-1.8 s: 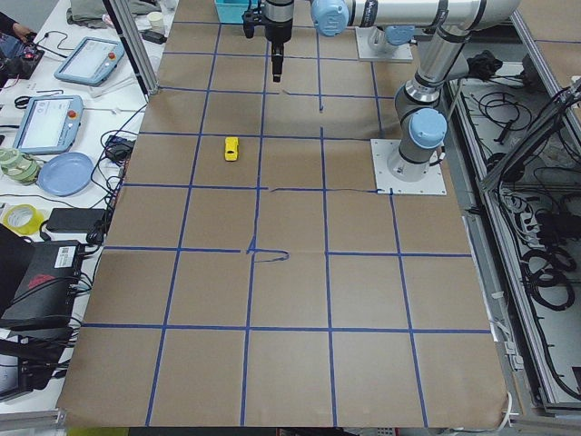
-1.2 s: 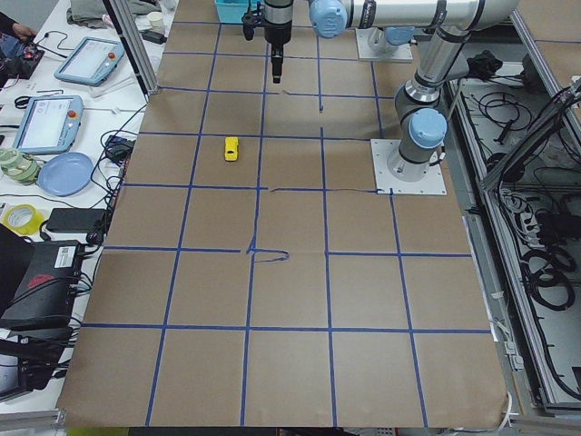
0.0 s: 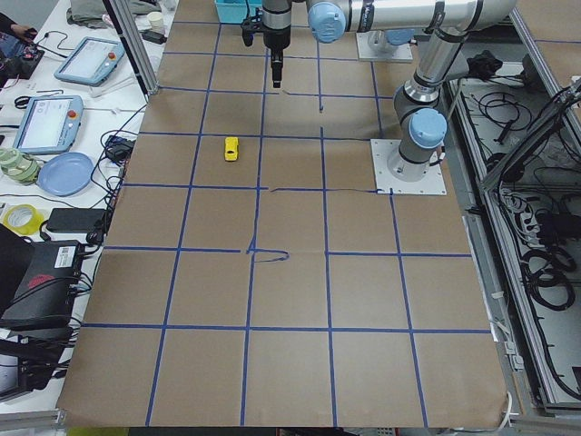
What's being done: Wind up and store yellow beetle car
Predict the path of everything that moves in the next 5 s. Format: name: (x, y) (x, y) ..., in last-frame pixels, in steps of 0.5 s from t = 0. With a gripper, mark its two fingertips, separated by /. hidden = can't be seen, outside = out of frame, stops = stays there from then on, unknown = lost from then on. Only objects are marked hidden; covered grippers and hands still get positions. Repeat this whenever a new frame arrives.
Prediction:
robot's left gripper: (277, 89)/(277, 70) (278, 90)/(278, 71) (277, 87)/(277, 70) (273, 90)/(272, 72) (272, 94)/(259, 77) (267, 102)/(244, 92) (250, 117)/(226, 110) (241, 132)/(217, 127) (240, 144)/(218, 141) (241, 146)/(219, 144) (241, 147)/(220, 146)

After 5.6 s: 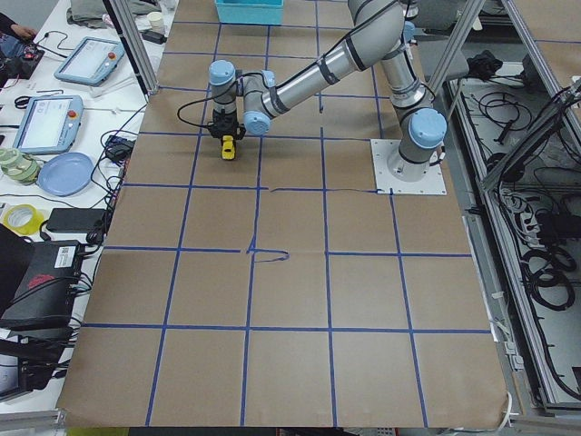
yellow beetle toy car: (228, 147) (229, 138) (230, 129) (230, 126) (229, 129) (229, 133) (226, 142) (224, 155) (223, 164) (223, 172) (225, 169)
robot's left gripper: (234, 146)/(224, 145) (231, 128)/(220, 127) (236, 121)/(225, 120) (236, 123)/(226, 122) (236, 126)/(225, 124) (235, 131)/(224, 130) (232, 140)/(222, 139) (231, 154)/(220, 152) (231, 164)/(220, 162) (231, 174)/(220, 173) (234, 174)/(213, 171)

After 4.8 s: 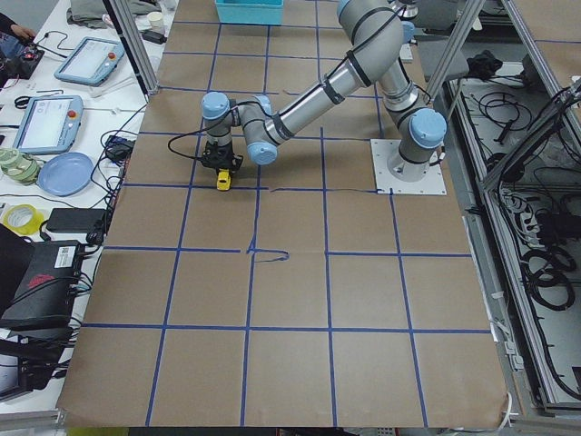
yellow beetle toy car: (223, 177) (228, 156) hidden hidden hidden hidden hidden (243, 31) hidden hidden hidden
robot's left gripper: (231, 176)/(219, 175) (232, 167)/(209, 163) (226, 151)/(204, 139) (233, 133)/(217, 117) (242, 110)/(231, 92) (253, 96)/(246, 78) (263, 85)/(264, 67) (268, 80)/(268, 61) (271, 81)/(271, 63) (273, 84)/(273, 66) (273, 86)/(273, 67)
robot's right gripper: outside outside outside outside outside outside (257, 11)/(249, 0) (249, 14)/(234, 7) (248, 21)/(230, 18) (248, 29)/(231, 27) (248, 34)/(236, 33)

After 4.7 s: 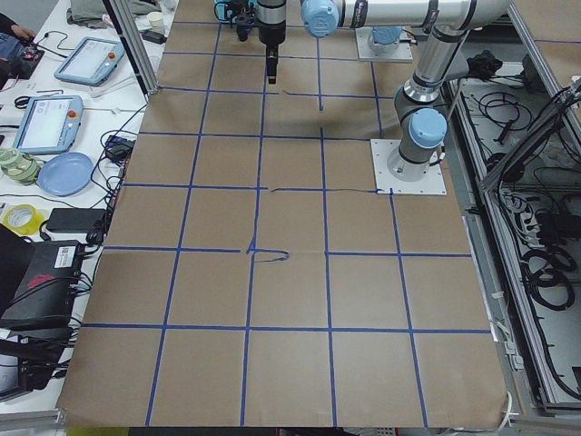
robot's right gripper: (250, 31)/(232, 30) (246, 34)/(238, 34) (247, 24)/(239, 23) outside outside (252, 4)/(244, 3) (255, 7)/(244, 6) outside outside outside outside

